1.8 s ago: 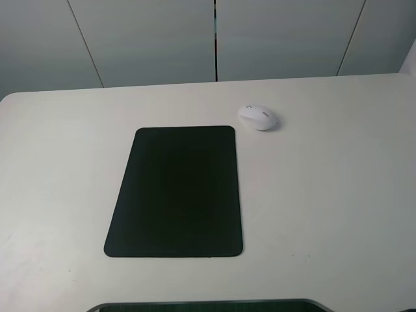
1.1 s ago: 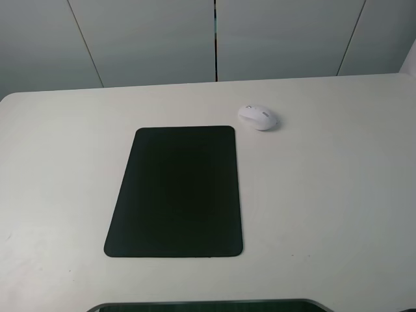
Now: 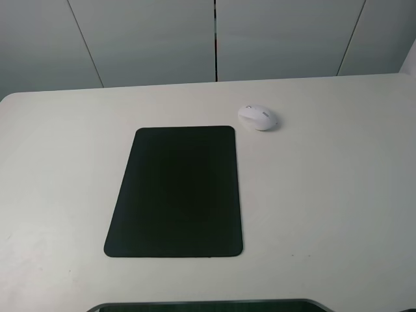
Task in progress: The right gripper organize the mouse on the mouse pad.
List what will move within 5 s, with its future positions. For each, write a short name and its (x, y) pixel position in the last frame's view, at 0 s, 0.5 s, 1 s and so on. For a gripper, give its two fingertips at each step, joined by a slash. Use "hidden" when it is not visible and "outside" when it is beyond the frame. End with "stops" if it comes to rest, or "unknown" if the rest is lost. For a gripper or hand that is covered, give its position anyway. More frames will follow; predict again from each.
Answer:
right gripper: outside outside (389, 47)/(415, 16) (335, 65)/(370, 40) (288, 83)/(327, 63) (266, 100)/(298, 81) (260, 110)/(289, 91) (248, 122)/(274, 102) (248, 125)/(274, 104) (249, 127)/(274, 106) (250, 129)/(274, 107)

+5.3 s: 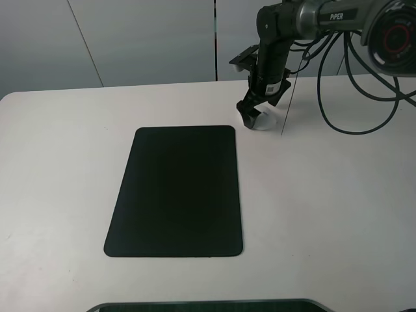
white computer mouse: (257, 118) (259, 116) (260, 117) (261, 108) (262, 84) (233, 90) (205, 114) (194, 147) (177, 165) (176, 178) (178, 178)
right gripper: (250, 129)/(274, 107) (255, 126)/(270, 110) (256, 126)/(271, 111) (256, 118)/(273, 103) (253, 93)/(277, 80) (221, 98)/(248, 87) (191, 122)/(221, 114) (179, 157)/(210, 148) (162, 176)/(195, 167) (162, 187)/(193, 179) (164, 189)/(194, 178)

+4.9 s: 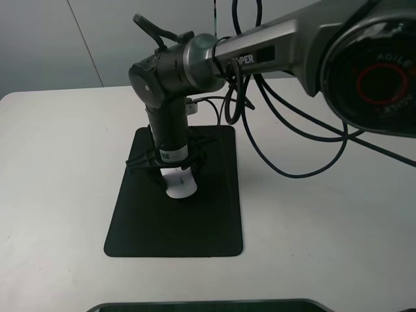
right gripper: (164, 189)/(194, 179) (162, 187)/(192, 177) (159, 188)/(195, 176) (154, 190)/(201, 173) (189, 151)/(244, 132) (234, 100)/(295, 82) (279, 49)/(347, 33) outside outside outside outside

